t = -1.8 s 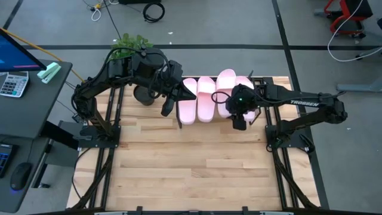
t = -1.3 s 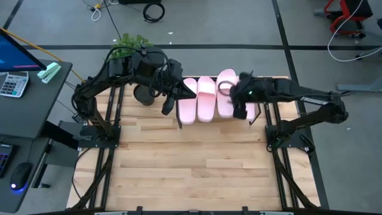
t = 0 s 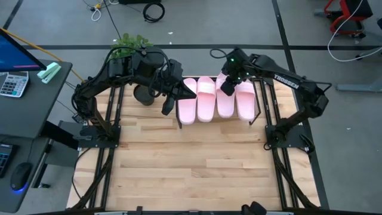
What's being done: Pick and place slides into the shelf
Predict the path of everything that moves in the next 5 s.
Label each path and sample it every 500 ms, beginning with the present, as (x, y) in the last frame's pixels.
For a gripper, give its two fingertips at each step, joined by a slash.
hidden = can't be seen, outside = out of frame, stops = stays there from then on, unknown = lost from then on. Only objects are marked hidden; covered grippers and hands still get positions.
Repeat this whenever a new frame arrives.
pink slide sandal: (187, 101) (186, 102) (184, 103) (184, 103) (184, 103) (184, 104) (183, 105) (183, 105) (183, 105) (182, 107) (181, 108)
pink slide sandal: (206, 99) (204, 100) (203, 102) (203, 102) (203, 102) (203, 102) (203, 103) (202, 103) (202, 104) stops
pink slide sandal: (226, 94) (224, 95) (222, 96) (222, 96) (222, 96) (222, 96) (222, 96) (222, 97) (222, 97) (221, 99) (221, 100)
pink slide sandal: (245, 99) (243, 100) (242, 101) (242, 101) (242, 101) (242, 101) (241, 102) (241, 102) (241, 103) (241, 105) (241, 106)
black shoe rack: (218, 103) (216, 105) (214, 106) (214, 106) (214, 106) (214, 106) (214, 107) (214, 107) (214, 107) stops

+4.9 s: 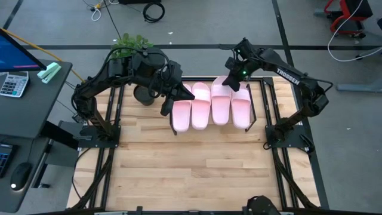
pink slide sandal: (221, 100) (221, 100) (221, 100) (221, 101) (221, 103) (221, 107) stops
pink slide sandal: (241, 106) (241, 106) (241, 106) (241, 106) (241, 108) (241, 112) stops
robot's right gripper: (222, 85)/(222, 85) (223, 93)/(223, 89) (219, 98)/(219, 89) (217, 95)/(217, 92) (215, 100)/(215, 99) (217, 100)/(217, 100) (217, 100)/(217, 100) (217, 106)/(217, 105) (216, 103)/(217, 97) (226, 95)/(227, 94) (226, 98)/(226, 98)

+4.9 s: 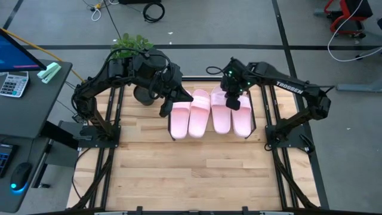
robot's right gripper: (227, 98)/(227, 98) (225, 100)/(225, 100) (224, 91)/(224, 91) (227, 90)/(227, 90) (226, 92)/(226, 92) (229, 87)/(229, 86) (237, 92)/(237, 92) (228, 98)/(228, 98) (227, 98)/(227, 98) (228, 96)/(228, 96) (224, 97)/(224, 97)

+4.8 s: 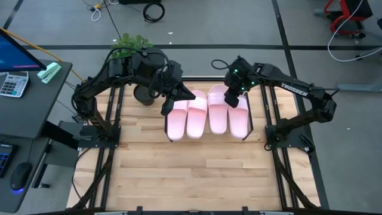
robot's left gripper: (195, 97)/(195, 98) (195, 96)/(195, 97) (195, 96)/(195, 97) (194, 96)/(194, 97) (194, 96)/(194, 97) (194, 96)/(194, 97) (194, 96)/(194, 97) (194, 97)/(194, 97) (195, 98)/(195, 98) (207, 104)/(207, 105) (221, 111)/(221, 111)
robot's right gripper: (225, 95)/(225, 95) (224, 96)/(224, 96) (223, 98)/(223, 98) (223, 99)/(223, 99) (223, 97)/(223, 97) (213, 97)/(213, 97) (211, 103)/(211, 103) (210, 100)/(210, 100) (222, 110)/(222, 110) (241, 112)/(241, 112) (251, 116)/(251, 116)

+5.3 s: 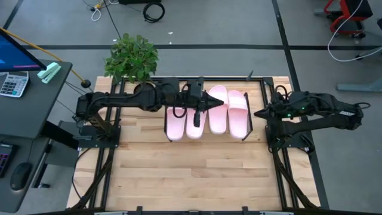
robot's left gripper: (223, 104)/(223, 104) (206, 97)/(206, 98) (175, 103)/(175, 103) (157, 102)/(157, 102) (147, 102)/(148, 103) (146, 104)/(146, 104) (146, 112)/(146, 112) (142, 110)/(142, 110) (147, 117)/(147, 117) (149, 125)/(149, 125) (149, 124)/(149, 125)
robot's right gripper: (253, 115)/(253, 115) (256, 114)/(256, 114) (256, 112)/(256, 112) (256, 110)/(256, 110) (256, 110)/(256, 109) (258, 110)/(258, 110) (258, 110)/(258, 110) (258, 110)/(258, 110) (258, 110)/(258, 110) (258, 111)/(259, 111) (264, 107)/(264, 107)

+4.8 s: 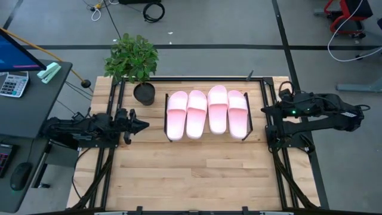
robot's right gripper: (260, 110)/(260, 110) (269, 100)/(269, 100) (264, 106)/(264, 106) (250, 119)/(250, 119) (243, 124)/(243, 124) (242, 124)/(242, 124) (240, 121)/(240, 121) stops

